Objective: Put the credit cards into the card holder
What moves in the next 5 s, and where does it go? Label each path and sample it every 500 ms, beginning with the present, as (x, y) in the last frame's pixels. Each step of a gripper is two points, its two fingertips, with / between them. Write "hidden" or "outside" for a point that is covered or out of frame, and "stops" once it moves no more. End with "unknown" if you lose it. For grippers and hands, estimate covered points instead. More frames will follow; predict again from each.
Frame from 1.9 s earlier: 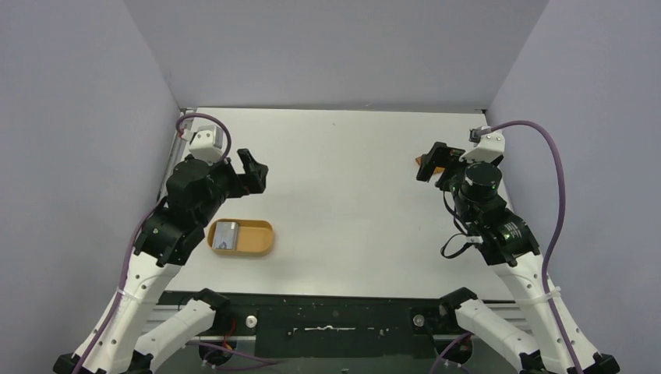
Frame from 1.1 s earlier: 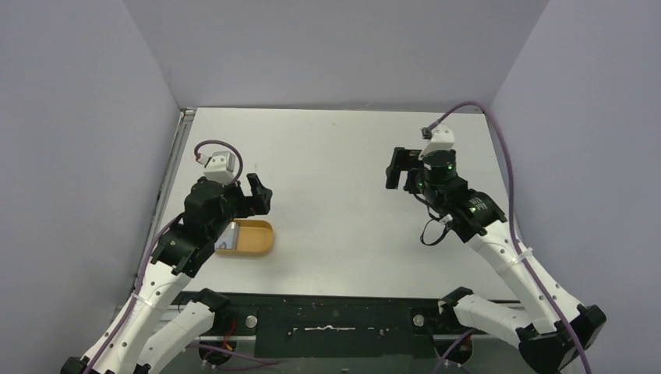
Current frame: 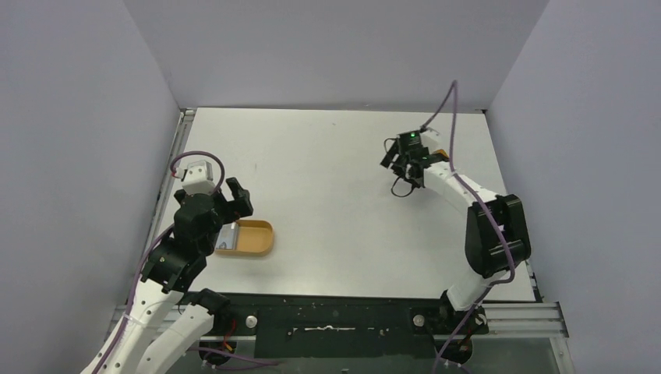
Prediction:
orange card holder: (434, 162) (434, 162) (434, 162) (431, 162) (417, 172) (386, 213) (378, 224) (377, 225) (372, 228) (368, 230) (366, 231)
robot's left gripper: (216, 198)/(247, 191) (216, 198)/(246, 191) (214, 198)/(245, 190) (214, 198)/(245, 190) (215, 197)/(245, 190) (221, 198)/(251, 192) (239, 196)/(269, 194) (264, 202)/(289, 202) (302, 224)/(322, 228) (317, 222)/(337, 222) (341, 217)/(356, 216)
robot's right gripper: (387, 165)/(406, 176) (440, 149)/(456, 167) (440, 143)/(459, 160) (431, 151)/(451, 166) (415, 158)/(435, 170) (378, 204)/(402, 209) (375, 201)/(402, 206) (373, 211)/(391, 217) (360, 218)/(379, 221) (366, 212)/(390, 215) (384, 224)/(405, 226)

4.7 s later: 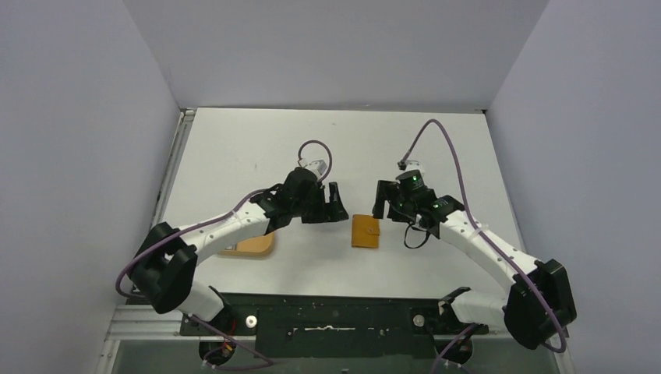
robot's left gripper: (329, 217)/(347, 216) (343, 222)/(357, 221) (332, 227)/(344, 226) (314, 229)/(328, 227) (310, 232)/(324, 230) (290, 226)/(317, 221) (296, 219)/(319, 211) (328, 223)/(338, 221) (349, 220)/(349, 220) (353, 223)/(353, 223) (356, 221)/(356, 221)
robot's right gripper: (374, 211)/(399, 213) (378, 229)/(399, 230) (366, 227)/(390, 231) (355, 223)/(380, 224) (343, 229)/(367, 226) (352, 208)/(381, 204) (382, 211)/(411, 213) (366, 229)/(392, 225) (360, 233)/(375, 231) stops

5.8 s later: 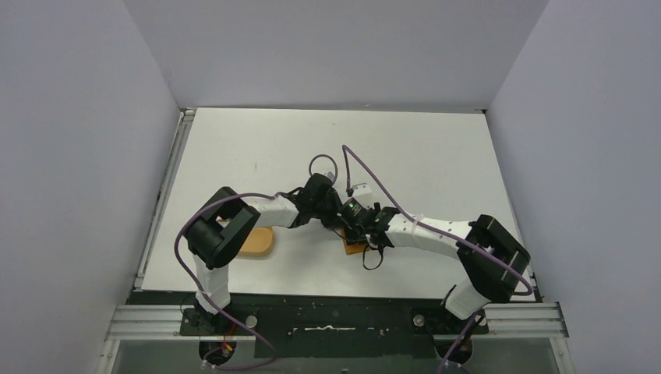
robot's right gripper: (354, 235)/(370, 231) (355, 234)/(366, 231) (361, 231)/(370, 229) (366, 230)/(367, 230) (371, 228)/(371, 228) (374, 222)/(386, 223) (368, 232)/(375, 233) (365, 238)/(375, 239) (356, 232)/(368, 231) stops

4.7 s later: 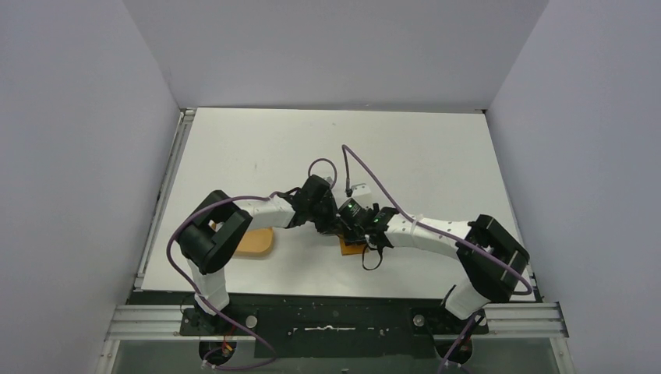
robot's left gripper: (348, 231)/(348, 231) (348, 231)/(348, 231) (348, 231)/(348, 231) (348, 231)/(348, 231) (349, 231)/(349, 231) (348, 230)/(353, 229) (340, 234)/(354, 230) (324, 234)/(338, 229) (317, 237)/(332, 232) (318, 237)/(331, 232) (329, 234)/(346, 227)
robot's right gripper: (352, 236)/(368, 233) (355, 234)/(367, 231) (358, 233)/(362, 232) (360, 232)/(361, 232) (369, 228)/(369, 228) (385, 229)/(385, 229) (365, 230)/(381, 229) (348, 234)/(367, 229) (358, 230)/(369, 228) (367, 229)/(367, 229) (362, 230)/(362, 230)

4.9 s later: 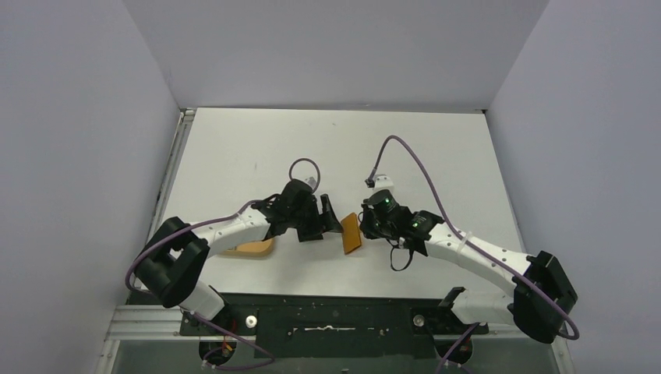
robot's left gripper: (325, 236)/(342, 230) (337, 224)/(354, 217) (339, 225)/(354, 220) (340, 227)/(347, 224) (335, 228)/(352, 223) (337, 227)/(353, 223) (343, 224)/(347, 223) (341, 223)/(341, 223) (331, 227)/(331, 227) (327, 233)/(327, 233) (328, 233)/(328, 233)
robot's right gripper: (362, 227)/(363, 226) (360, 232)/(360, 232) (359, 230)/(360, 230) (361, 230)/(362, 230) (360, 232)/(360, 232) (360, 231)/(360, 231) (360, 231)/(360, 231) (369, 234)/(370, 234) (379, 239)/(380, 239) (380, 242)/(399, 242) (351, 229)/(368, 226)

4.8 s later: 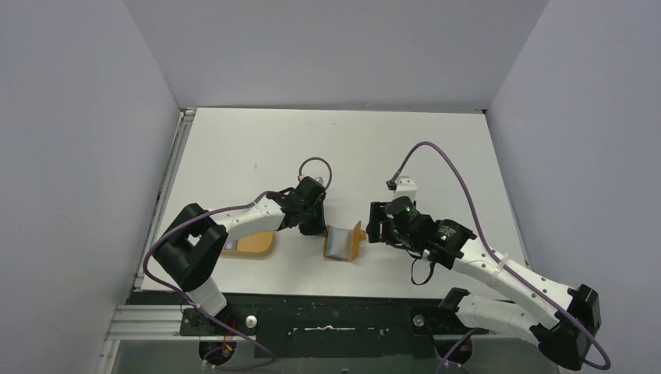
robot's left gripper: (327, 234)/(327, 234) (330, 231)/(330, 231) (332, 230)/(332, 230) (329, 231)/(329, 231) (322, 231)/(329, 230) (319, 222)/(333, 220) (325, 231)/(339, 229) (324, 234)/(338, 232) (322, 238)/(336, 236) (336, 237)/(348, 235) (347, 235)/(354, 234)
robot's right gripper: (369, 230)/(387, 228) (341, 230)/(355, 227) (350, 237)/(357, 236) (355, 242)/(359, 242) (356, 238)/(357, 238) (355, 236)/(355, 236) (355, 236)/(355, 236) (355, 236)/(355, 236) (355, 236)/(355, 236) (355, 236)/(355, 236) (358, 235)/(363, 236)

